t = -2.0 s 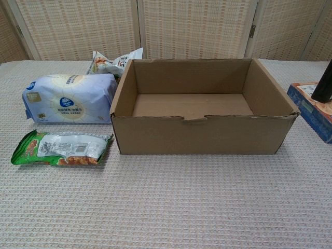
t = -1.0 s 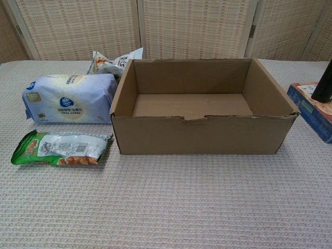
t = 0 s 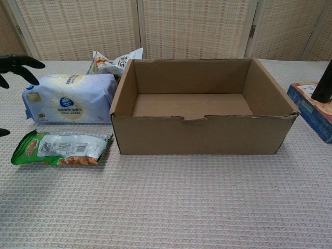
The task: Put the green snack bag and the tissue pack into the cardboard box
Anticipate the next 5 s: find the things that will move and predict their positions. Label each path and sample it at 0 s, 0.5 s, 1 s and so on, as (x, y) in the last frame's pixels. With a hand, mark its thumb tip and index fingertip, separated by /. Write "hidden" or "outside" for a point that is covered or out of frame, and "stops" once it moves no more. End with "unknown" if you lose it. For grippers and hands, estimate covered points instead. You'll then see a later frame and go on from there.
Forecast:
green snack bag: (61, 148) (61, 148) (61, 148) (61, 148) (59, 147) (48, 137) (35, 82) (80, 21) (178, 24) (198, 60) (192, 126)
left robot hand: (9, 132)/(45, 66) (40, 151)/(73, 99) (49, 158)/(79, 111) (50, 162)/(78, 119) (50, 159)/(70, 125) (37, 142)/(51, 117) (14, 86)/(36, 61) (57, 26)/(82, 0) (162, 33)/(177, 5) (182, 54)/(194, 19) (168, 60)/(193, 7)

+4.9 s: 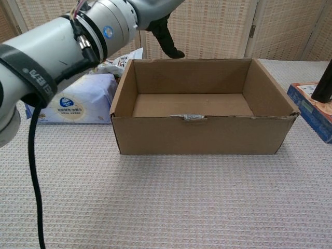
lavender tissue pack: (70, 99) (70, 99) (70, 99) (70, 99) (66, 100) (54, 80) (54, 38) (119, 16) (176, 29) (199, 61) (211, 100)
left robot hand: (184, 56)/(208, 0) (108, 78)/(136, 35) (61, 93)/(90, 61) (61, 103)/(88, 72) (61, 104)/(81, 76) (49, 80)/(67, 54) (50, 36)/(68, 16) (113, 9)/(128, 0) (168, 27)/(182, 0) (185, 47)/(200, 12) (175, 34)/(200, 0)

